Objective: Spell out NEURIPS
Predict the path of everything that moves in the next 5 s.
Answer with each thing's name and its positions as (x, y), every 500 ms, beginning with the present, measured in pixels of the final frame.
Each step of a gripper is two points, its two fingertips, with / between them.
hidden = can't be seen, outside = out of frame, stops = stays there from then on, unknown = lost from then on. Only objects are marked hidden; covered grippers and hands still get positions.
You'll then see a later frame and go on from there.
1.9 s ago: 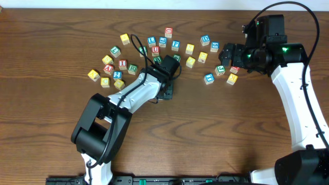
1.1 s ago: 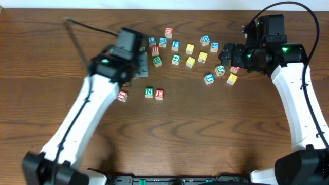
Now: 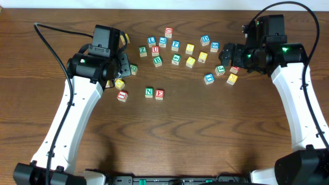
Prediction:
red U block: (155, 51) (155, 51) (155, 51) (155, 51) (155, 51) hidden hidden hidden hidden (153, 68) (159, 78)
robot's left gripper: (114, 64)/(125, 62) (115, 60)/(125, 59) (121, 41)/(132, 40) (143, 35)/(154, 35) (154, 40)/(167, 41) (154, 49)/(164, 50) (156, 48)/(163, 49) (156, 48)/(162, 48) (145, 30)/(152, 30) (151, 66)/(158, 67) (165, 86)/(171, 87)

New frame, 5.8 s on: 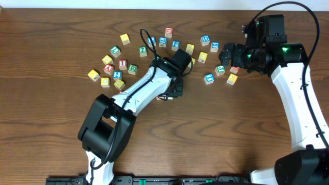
robot's left gripper: (170, 92)/(176, 93) (170, 89)/(176, 89) (170, 93)/(176, 94) (168, 93)/(176, 93) (168, 92)/(177, 93) (161, 66)/(171, 67) (129, 61)/(140, 60) (121, 60)/(131, 59) stops

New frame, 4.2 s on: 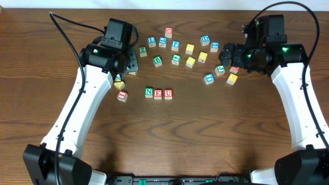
robot's left gripper: (121, 60)/(131, 59) (121, 60)/(131, 59) (121, 60)/(131, 59) (124, 56)/(134, 56) (131, 43)/(141, 42) (126, 46)/(136, 45) (127, 61)/(137, 62) (130, 65)/(142, 66) (131, 66)/(143, 68) (131, 65)/(143, 67) (134, 69)/(140, 70)

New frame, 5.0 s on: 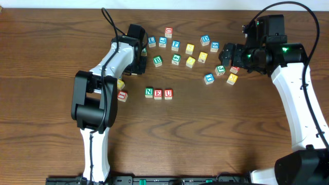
robot's left gripper: (134, 69)/(140, 70) (133, 61)/(139, 62) (159, 69)/(166, 70) (177, 86)/(183, 86) (178, 91)/(184, 90) (180, 91)/(187, 91) (178, 96)/(185, 95) (178, 95)/(185, 95) (177, 96)/(183, 96) (175, 95)/(181, 95) (174, 95)/(182, 95)

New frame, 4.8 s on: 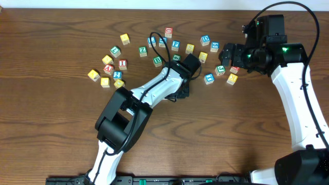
robot's left gripper: (174, 95)/(182, 95) (173, 95)/(182, 95) (175, 89)/(185, 89) (166, 70)/(174, 70) (132, 64)/(140, 62) (123, 61)/(131, 60) (114, 52)/(122, 51) (119, 33)/(127, 32) (132, 21)/(150, 21) (152, 29)/(168, 30) (154, 32)/(171, 33)

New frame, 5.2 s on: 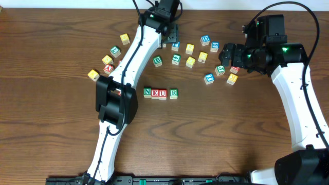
red I block: (123, 65) (123, 65) (123, 65) (123, 65) (123, 65) (123, 65) (123, 65) (123, 65) (129, 67) (143, 72) (158, 77)
robot's left gripper: (159, 34)/(175, 34) (166, 36)/(182, 37) (165, 42)/(180, 43) (165, 42)/(180, 44) (160, 39)/(175, 40) (139, 46)/(153, 46) (115, 59)/(127, 58) (119, 61)/(131, 61) (122, 64)/(128, 64) (120, 52)/(126, 52) (150, 66)/(157, 66)

